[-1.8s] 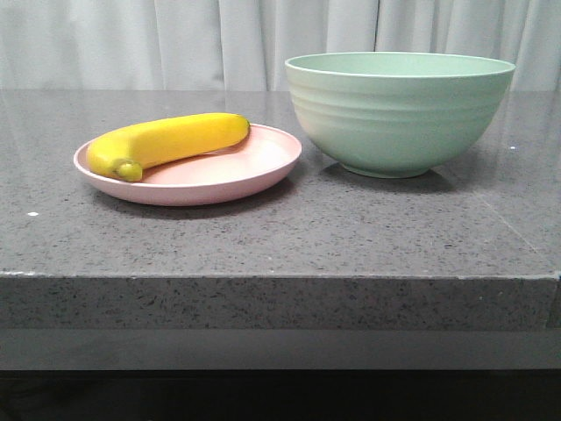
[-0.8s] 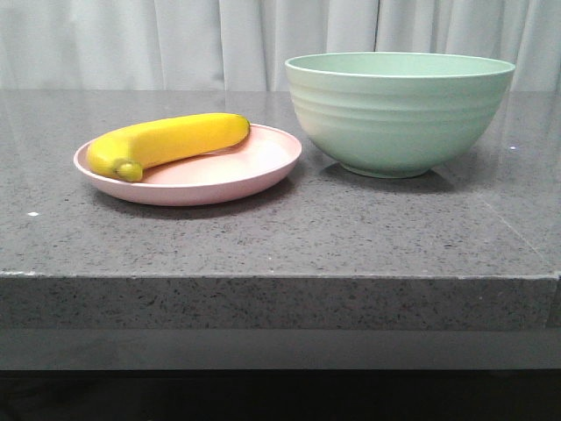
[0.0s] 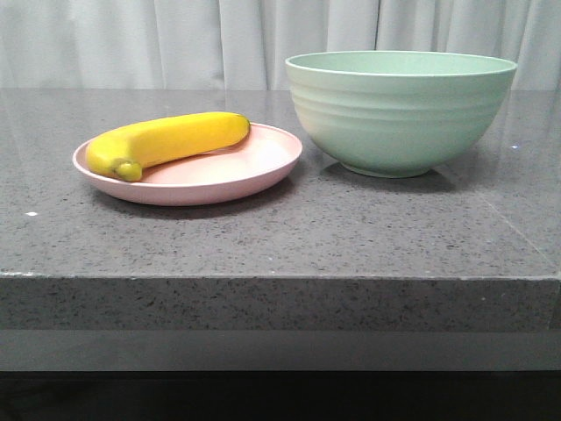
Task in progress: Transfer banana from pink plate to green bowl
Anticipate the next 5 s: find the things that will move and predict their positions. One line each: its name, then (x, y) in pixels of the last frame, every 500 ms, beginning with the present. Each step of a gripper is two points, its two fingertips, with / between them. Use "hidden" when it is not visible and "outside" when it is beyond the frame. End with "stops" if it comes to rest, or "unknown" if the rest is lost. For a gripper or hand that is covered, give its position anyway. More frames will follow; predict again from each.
yellow banana: (167, 143) (167, 143) (167, 143) (167, 143) (167, 143) (167, 143) (171, 143) (175, 133) (166, 79) (149, 11) (153, 10)
left gripper: outside outside outside outside (91, 112)/(174, 122) (101, 141)/(178, 152) (106, 154)/(171, 168) (105, 141)/(168, 158) (100, 83)/(172, 96) (95, 21)/(181, 19) (103, 21)/(190, 13)

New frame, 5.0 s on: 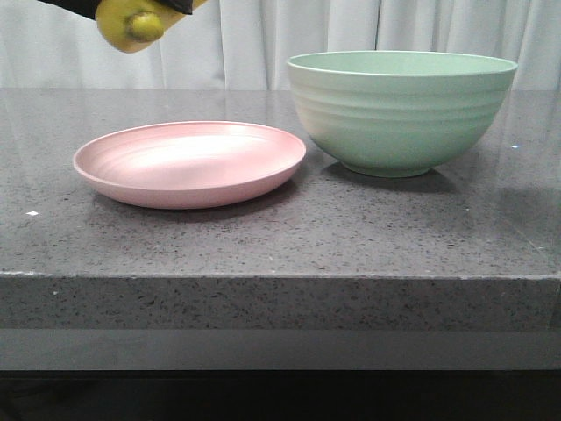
yellow banana: (153, 10) (152, 9) (152, 8) (158, 13) (179, 31) (375, 1) (379, 72) (375, 85) (374, 88) stops
right gripper: outside outside outside outside outside outside (359, 24)/(401, 29) (354, 52)/(395, 60) (364, 23)/(405, 30) (365, 2)/(404, 9) (358, 0)/(392, 4)

